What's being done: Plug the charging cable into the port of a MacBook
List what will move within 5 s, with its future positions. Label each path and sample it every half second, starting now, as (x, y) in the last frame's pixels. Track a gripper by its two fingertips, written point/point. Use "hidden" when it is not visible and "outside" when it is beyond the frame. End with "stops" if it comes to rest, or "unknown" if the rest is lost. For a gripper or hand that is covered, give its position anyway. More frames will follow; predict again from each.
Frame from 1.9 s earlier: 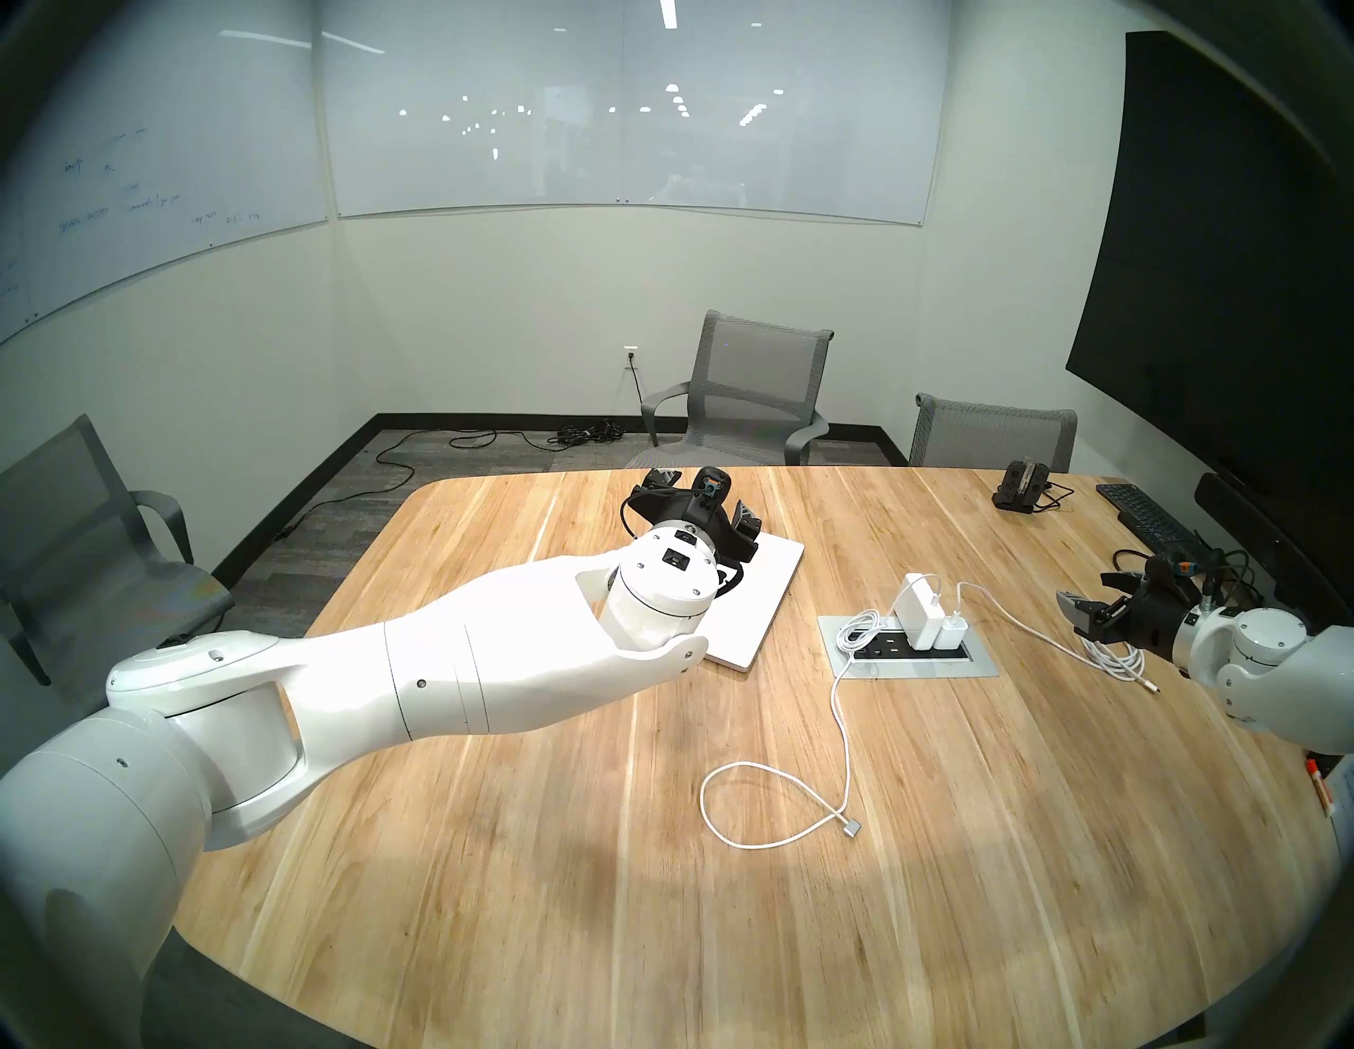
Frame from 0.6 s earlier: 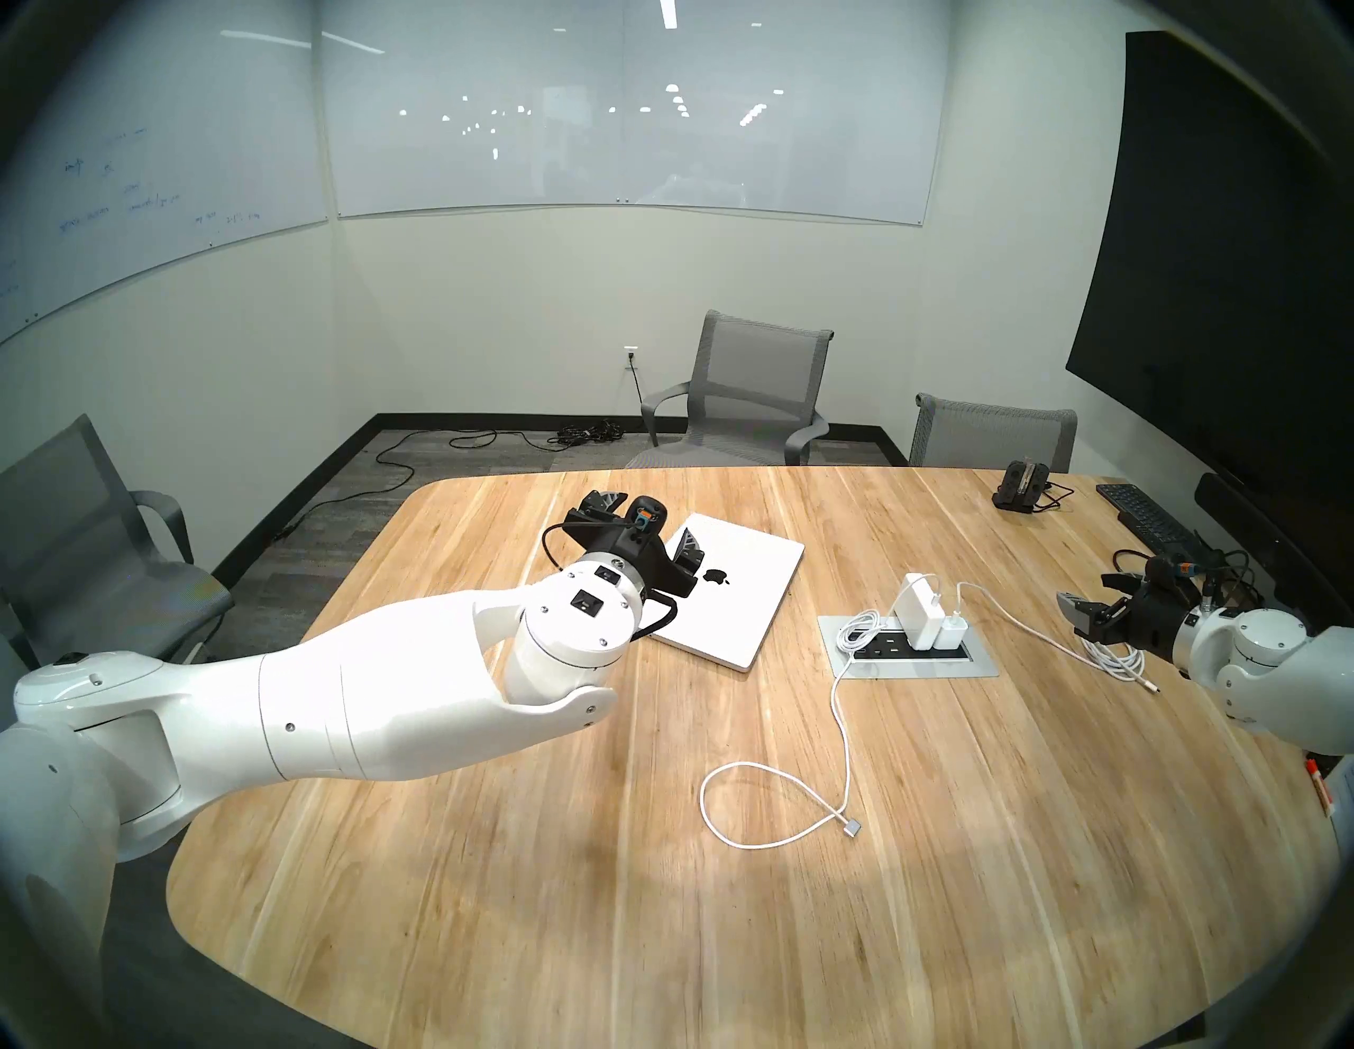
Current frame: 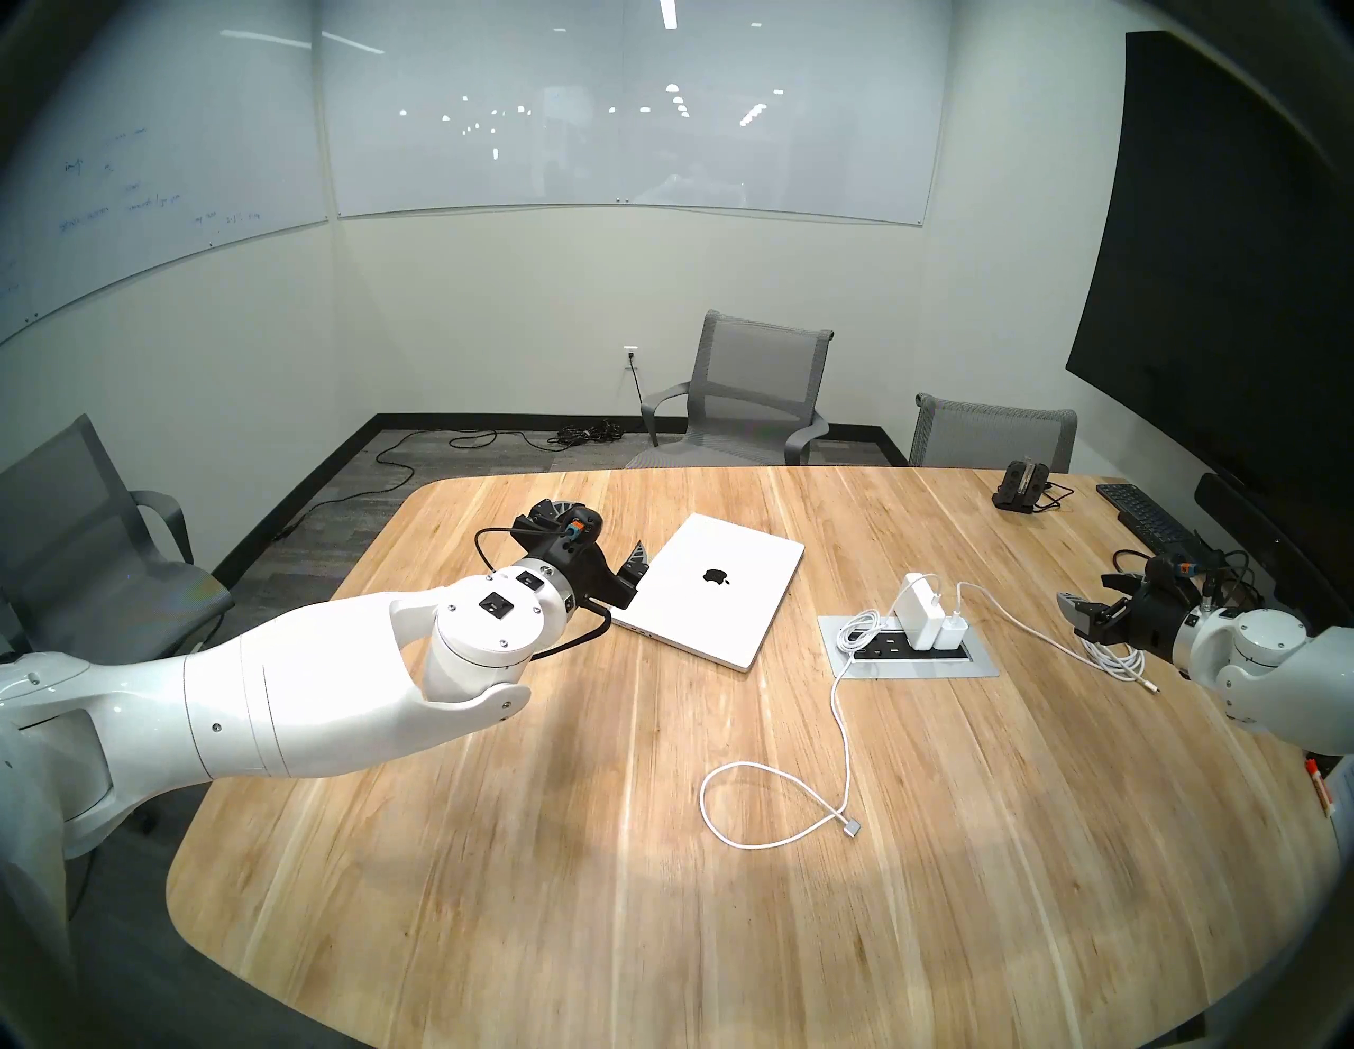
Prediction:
robot's left gripper: (586, 505)/(641, 540) (592, 514)/(644, 555) (570, 533)/(620, 579) (551, 565)/(596, 614) (522, 544)/(561, 597) (475, 543)/(505, 598) (489, 522)/(510, 580) (586, 487)/(600, 553) (573, 493)/(582, 556) (584, 507)/(587, 567) (574, 495)/(573, 559)

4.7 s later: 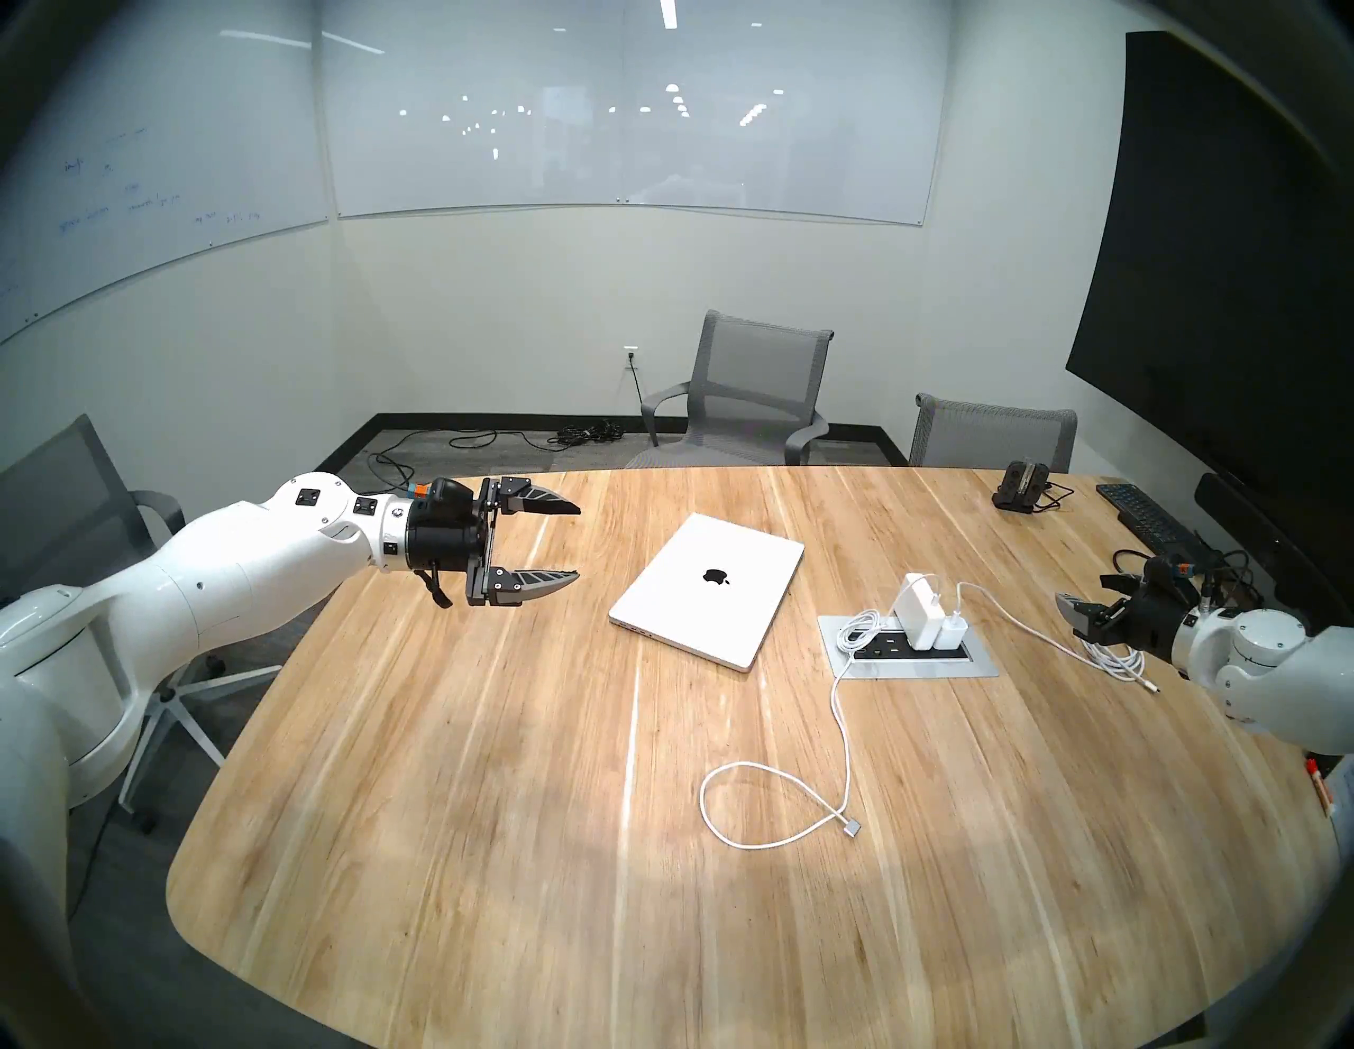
robot's left gripper: (580, 510)/(580, 570) (591, 498)/(587, 566) (615, 573)/(607, 641) (596, 565)/(594, 629) (608, 540)/(606, 600) (670, 518)/(667, 579) (698, 505)/(699, 565) (744, 510)/(744, 573) (799, 538)/(795, 603) (859, 572)/(848, 641) (868, 571)/(866, 640)

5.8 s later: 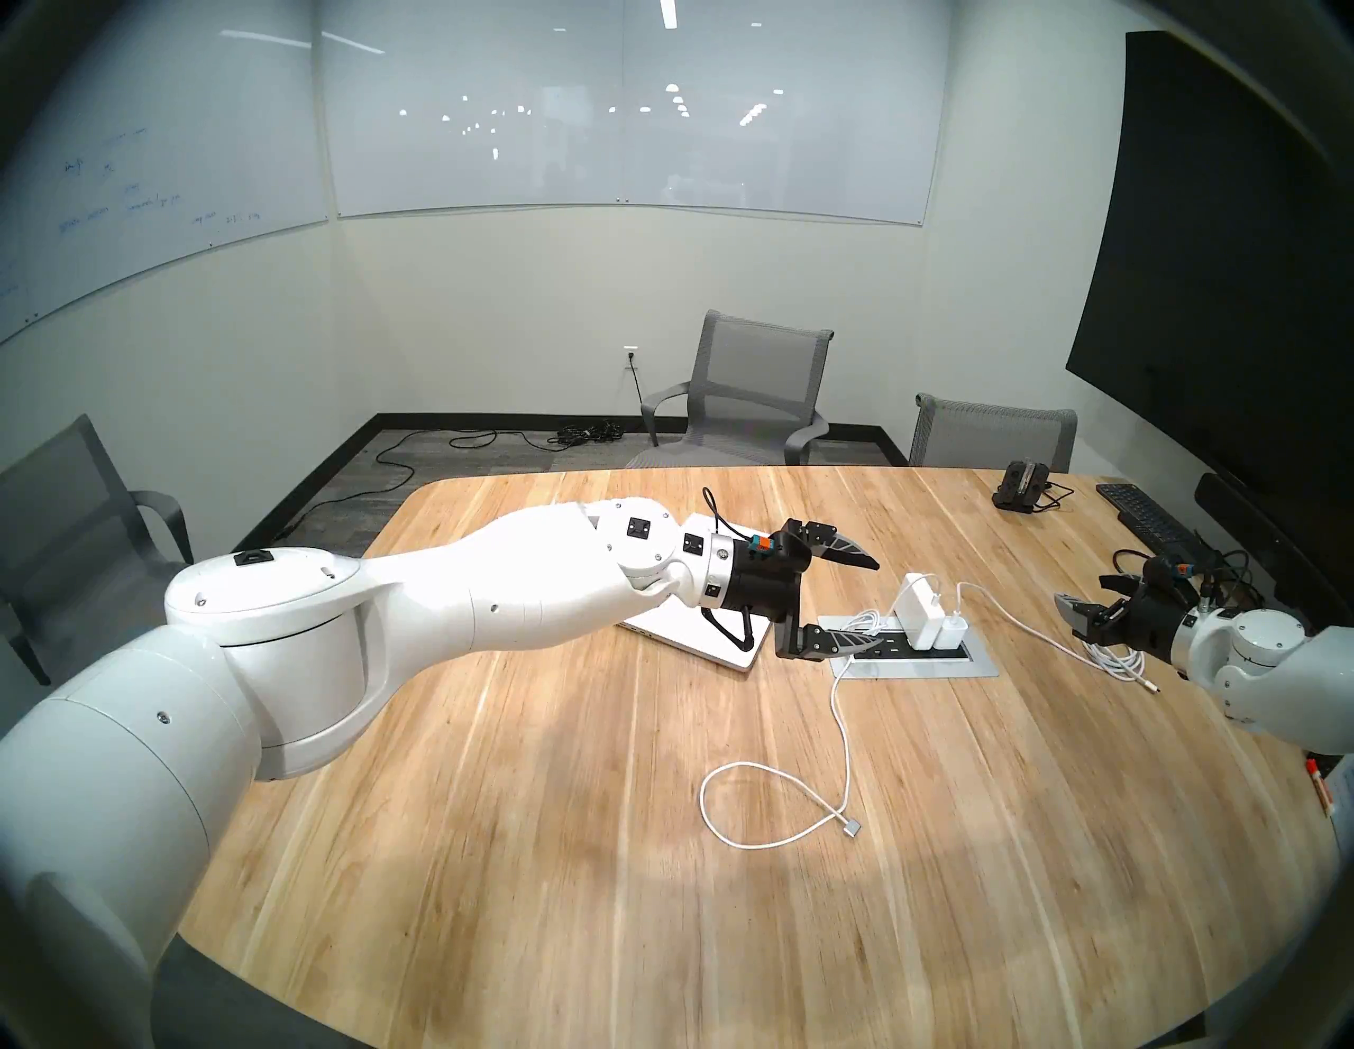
robot's left gripper: (880, 567)/(883, 636) (893, 573)/(894, 643) (917, 632)/(898, 708) (835, 645)/(802, 713) (826, 640)/(793, 702) (870, 677)/(833, 741) (864, 746)/(826, 814) (852, 763)/(812, 830) (837, 771)/(797, 836) (827, 760)/(793, 822) (837, 762)/(802, 823)

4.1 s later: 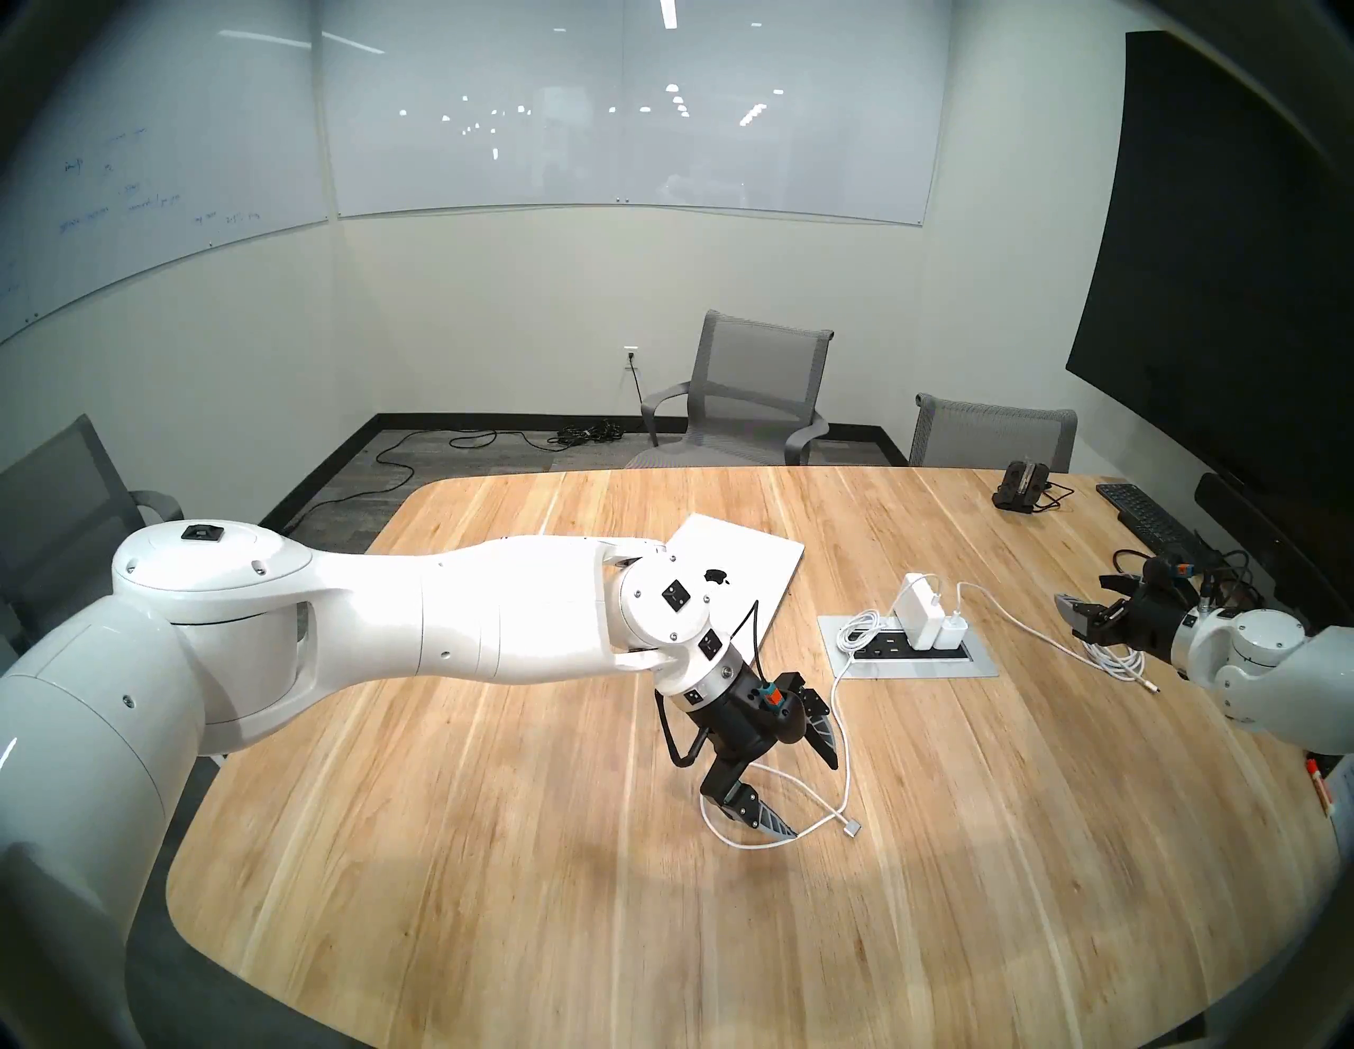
white charging cable: (806, 757) (806, 757) (806, 757) (806, 757) (806, 755) (804, 753) (804, 750) (804, 752) (799, 750) (781, 754) (756, 755)
robot's left gripper: (834, 767)/(796, 832) (828, 761)/(794, 822) (839, 762)/(804, 822) (842, 766)/(809, 826) (839, 772)/(806, 832) (836, 778)/(806, 832) (828, 797)/(815, 817) (829, 797)/(827, 800) (825, 772)/(824, 775) (781, 781)/(780, 783) (723, 768)/(723, 770)

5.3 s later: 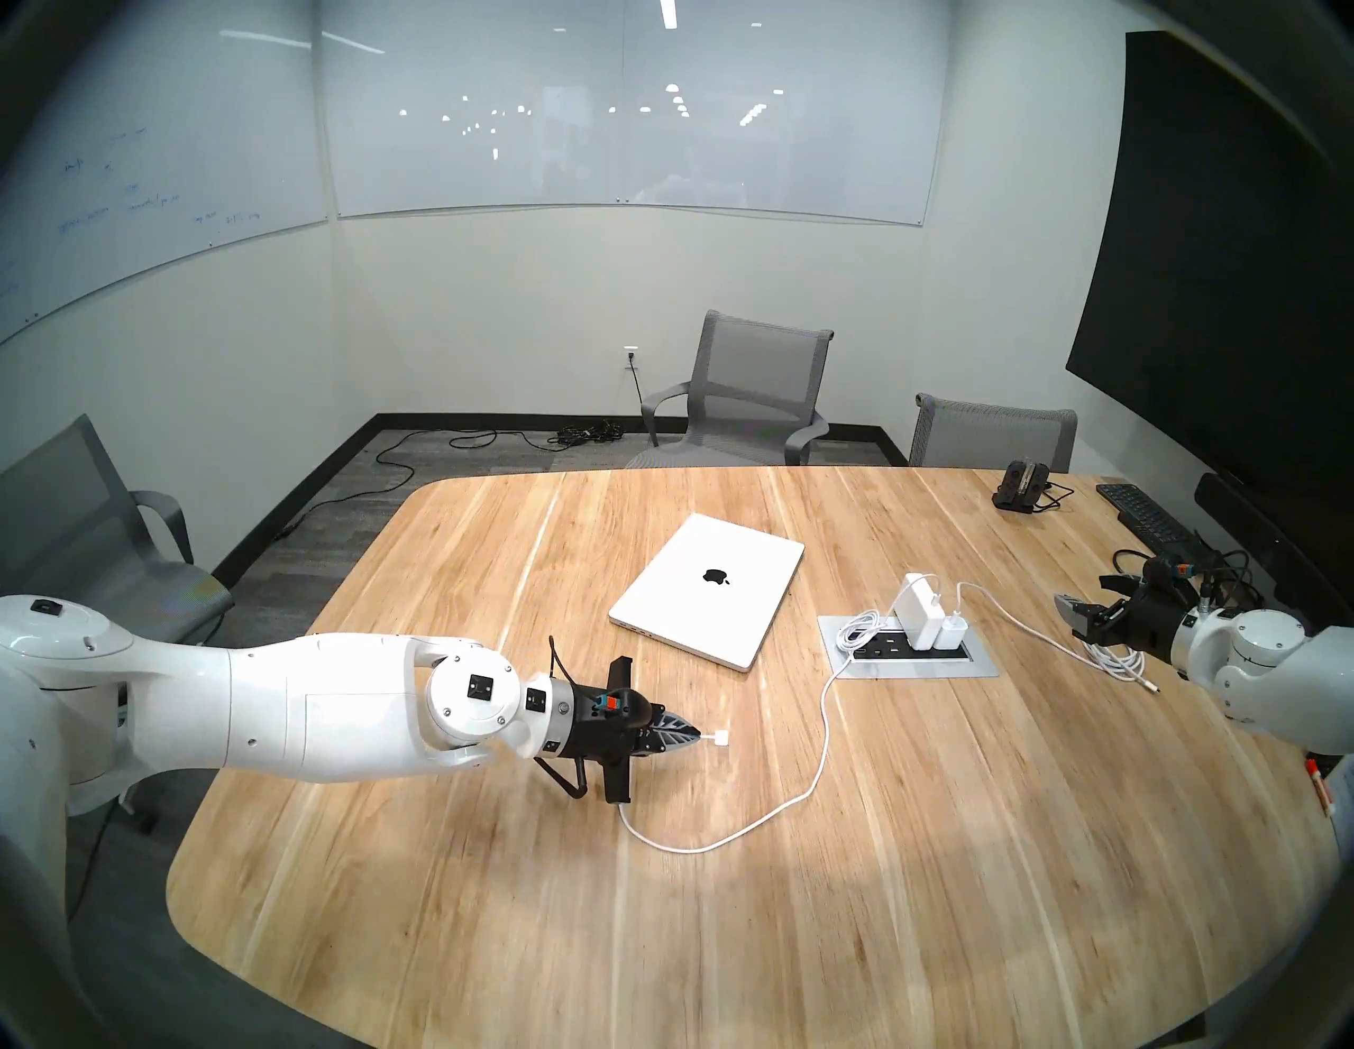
white charging cable: (741, 744) (728, 732) (711, 734) (700, 735) (701, 734) (705, 733) (708, 729) stops
robot's left gripper: (698, 733)/(698, 735) (669, 706)/(669, 709) (597, 717)/(598, 719) (575, 697)/(576, 700) (578, 690)/(579, 692) (582, 693)/(583, 695) (589, 677)/(590, 679) (597, 672)/(598, 674) stops

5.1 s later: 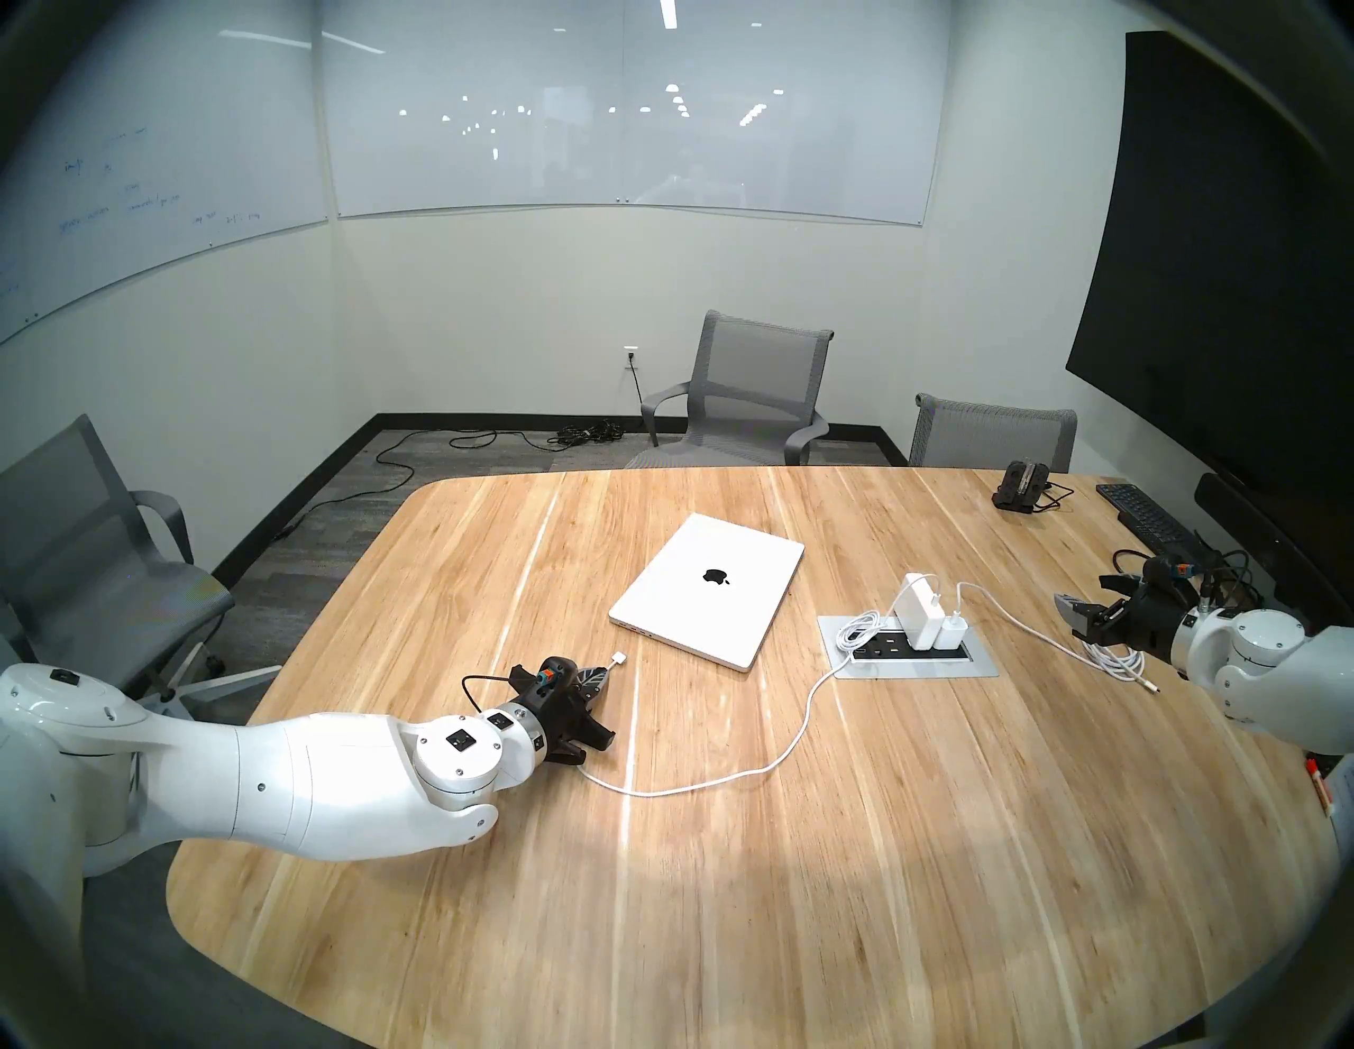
white charging cable: (715, 723) (715, 718) (715, 714) (715, 708) (717, 703) stops
robot's left gripper: (605, 669)/(607, 671) (606, 661)/(607, 662) (605, 655)/(607, 656) (604, 646)/(606, 647) (607, 638)/(609, 639) (610, 633)/(611, 634) (606, 635)/(608, 636) (596, 628)/(597, 629) (603, 631)/(605, 632) stops

